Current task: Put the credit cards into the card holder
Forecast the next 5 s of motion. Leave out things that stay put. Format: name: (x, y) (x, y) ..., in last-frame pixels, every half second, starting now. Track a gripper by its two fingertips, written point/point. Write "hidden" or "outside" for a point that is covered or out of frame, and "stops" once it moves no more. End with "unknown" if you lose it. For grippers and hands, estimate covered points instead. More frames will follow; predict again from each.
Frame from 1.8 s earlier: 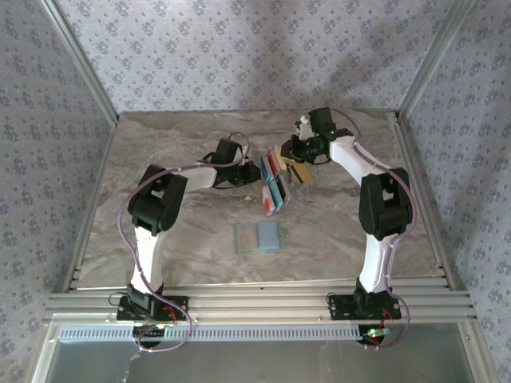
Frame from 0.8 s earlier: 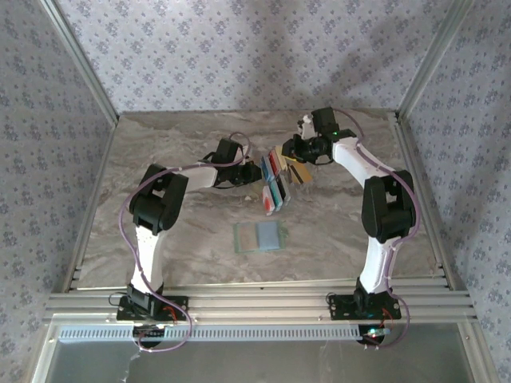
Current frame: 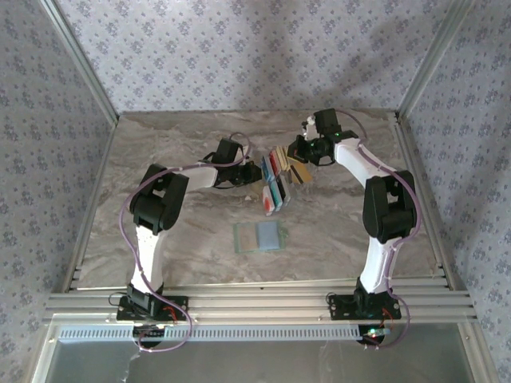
gold credit card: (288, 156) (287, 156) (286, 156) (285, 155) (284, 155) (288, 154) (292, 153) (296, 150) (286, 177) (271, 221) (267, 236)
robot's left gripper: (261, 178)/(262, 177) (261, 178)/(262, 177) (261, 178)/(263, 177) (261, 178)/(263, 177) (261, 178)/(263, 177) (261, 178)/(263, 177) (261, 178)/(263, 177) (257, 171)/(260, 170) (238, 196)/(247, 195) (235, 218)/(247, 219) (233, 228)/(244, 230)
robot's right gripper: (287, 155)/(288, 156) (286, 155)/(287, 155) (286, 155)/(286, 155) (283, 155)/(284, 155) (284, 155)/(284, 155) (288, 154)/(289, 154) (294, 151)/(295, 152) (302, 146)/(303, 147) (284, 180)/(285, 180) (277, 227)/(277, 227) (270, 233)/(271, 233)

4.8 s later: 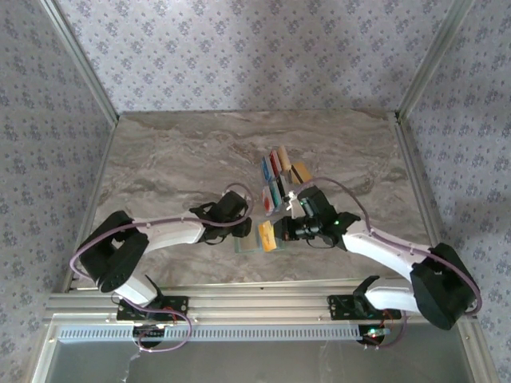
gold credit card: (267, 236) (265, 237) (264, 239) (263, 240) (261, 240) (261, 236) (260, 235) (259, 235) (258, 237) (259, 239) (258, 241)
robot's left gripper: (234, 223)/(246, 225) (233, 228)/(243, 229) (233, 227)/(243, 229) (233, 228)/(243, 229) (233, 228)/(243, 229) (233, 228)/(243, 230) (233, 228)/(243, 230) (233, 228)/(243, 230) (232, 228)/(242, 230) (236, 228)/(240, 229) (234, 239)/(237, 240)

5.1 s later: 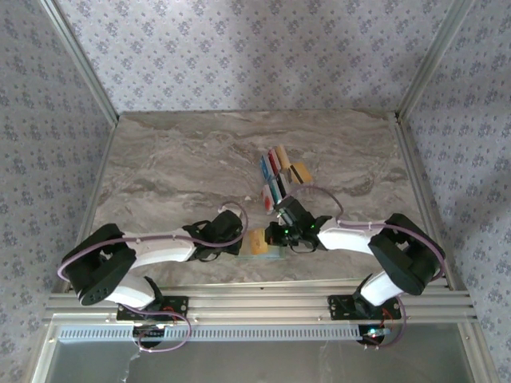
robot's right gripper: (266, 237)/(266, 238) (259, 238)/(260, 238) (259, 238)/(267, 238) (271, 230)/(281, 229) stops

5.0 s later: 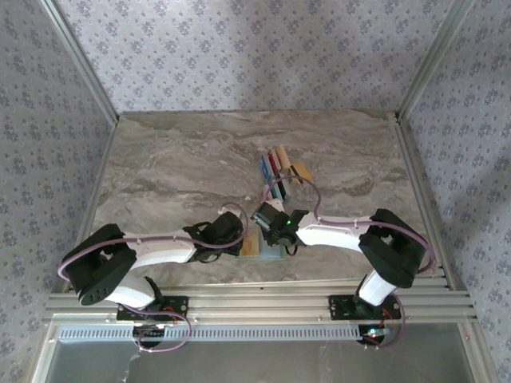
robot's right gripper: (272, 232)/(279, 230) (272, 231)/(273, 231) (270, 232)/(276, 230) (271, 232)/(276, 231) (266, 231)/(267, 231) (271, 231)/(279, 229) (275, 231)/(277, 231) (266, 231)/(267, 231) (272, 233)/(280, 231) (270, 231)/(271, 231) (259, 230)/(260, 230)

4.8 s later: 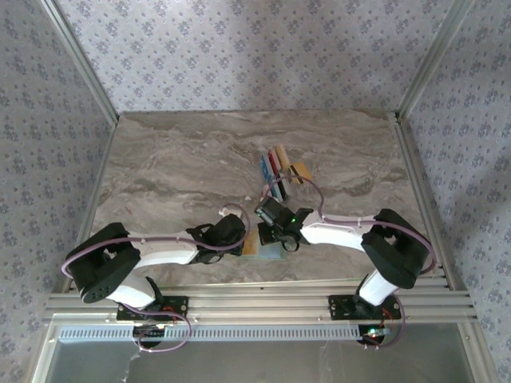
robot's left gripper: (237, 239)/(240, 240) (236, 239)/(241, 240) (225, 244)/(234, 245) (215, 240)/(226, 241) (216, 237)/(230, 238) (227, 205)/(242, 203) (245, 180)/(256, 176) (255, 172)/(264, 169) stops
robot's right gripper: (266, 232)/(266, 232) (253, 232)/(254, 232) (243, 232)/(250, 231) (231, 232)/(243, 230) (249, 198)/(260, 197) (288, 152)/(301, 155) (283, 152)/(292, 155) (278, 150)/(284, 152) (279, 151)/(283, 153) (281, 150)/(284, 152) (284, 150)/(285, 151)

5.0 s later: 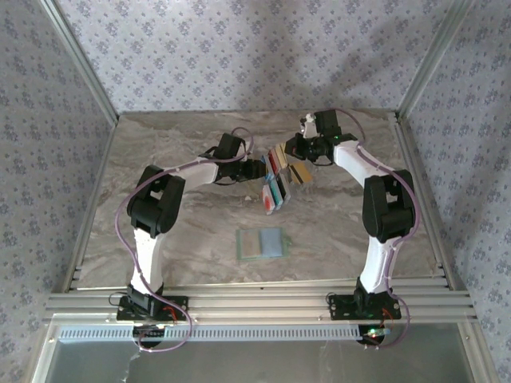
gold credit card: (285, 154) (286, 151) (288, 148) (289, 154) (281, 186) (274, 218) (271, 239) (269, 240) stops
robot's left gripper: (256, 176)/(265, 173) (256, 175)/(265, 173) (250, 173)/(259, 170) (234, 186)/(245, 184) (233, 206)/(246, 206) (233, 223)/(247, 225) (235, 228)/(248, 230) (234, 230)/(247, 232) stops
robot's right gripper: (284, 150)/(285, 151) (288, 150)/(288, 150) (292, 144)/(292, 144) (293, 144)/(294, 145) (286, 178)/(286, 178) (278, 224)/(278, 224) (274, 232)/(275, 232) (270, 234)/(271, 233) stops

